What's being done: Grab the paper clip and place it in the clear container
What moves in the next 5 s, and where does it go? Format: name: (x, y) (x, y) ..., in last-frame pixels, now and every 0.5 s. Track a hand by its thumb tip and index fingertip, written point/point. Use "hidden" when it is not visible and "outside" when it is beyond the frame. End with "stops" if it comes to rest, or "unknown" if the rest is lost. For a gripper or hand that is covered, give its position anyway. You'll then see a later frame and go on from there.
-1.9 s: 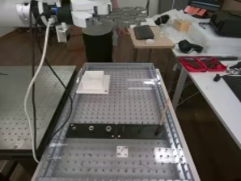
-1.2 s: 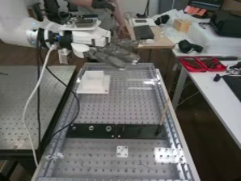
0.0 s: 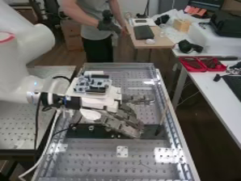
five-fingered robot hand: (128, 112)/(154, 100) (133, 129)/(157, 118) (132, 131)/(157, 118) (133, 133)/(156, 120) (135, 134)/(156, 121) (136, 138)/(157, 125) (137, 141)/(158, 127) (136, 142)/(156, 129) (135, 143)/(156, 131) stops
human hand (in image), black glove on the left: (116, 33)/(121, 31) (118, 37)/(123, 35) (118, 38)/(123, 36) (118, 39)/(123, 38) (119, 41)/(124, 39) (118, 42)/(124, 40) (118, 43)/(124, 42) (118, 44)/(123, 43) stops

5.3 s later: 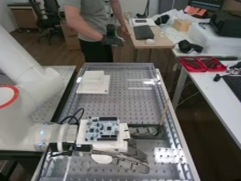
five-fingered robot hand: (135, 143)/(157, 131) (135, 143)/(157, 131) (134, 143)/(157, 131) (134, 143)/(157, 130) (134, 143)/(157, 130) (135, 143)/(157, 131) (135, 144)/(157, 131) (135, 144)/(157, 132) (134, 137)/(156, 123) (133, 106)/(154, 90) (134, 49)/(149, 32)
human hand (in image), black glove on the left: (118, 45)/(124, 44) (118, 45)/(124, 44) (118, 45)/(124, 44) (118, 44)/(124, 43) (118, 45)/(124, 43) (118, 45)/(124, 44) (118, 45)/(124, 44) (118, 45)/(124, 44) (118, 37)/(123, 35) (118, 25)/(124, 21) (120, 12)/(125, 9)

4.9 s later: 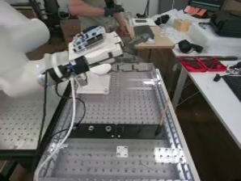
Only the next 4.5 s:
five-fingered robot hand: (133, 54)/(149, 36) (137, 42)/(147, 28) (140, 53)/(150, 42) (145, 68)/(157, 58) (146, 70)/(157, 60) (145, 59)/(158, 47) (137, 37)/(155, 23) (134, 32)/(154, 18) (131, 30)/(151, 16) (131, 29)/(151, 14)
human hand (in image), black glove on the left: (119, 12)/(124, 9) (121, 15)/(126, 12) (123, 21)/(128, 19) (124, 26)/(129, 24) (124, 23)/(129, 22) (123, 13)/(128, 11) outside outside outside outside
human hand (in image), bare on the right: (122, 35)/(130, 35) (122, 35)/(130, 35) (122, 35)/(130, 35) (122, 34)/(130, 35) (124, 33)/(132, 35) (134, 31)/(140, 30) outside outside outside outside

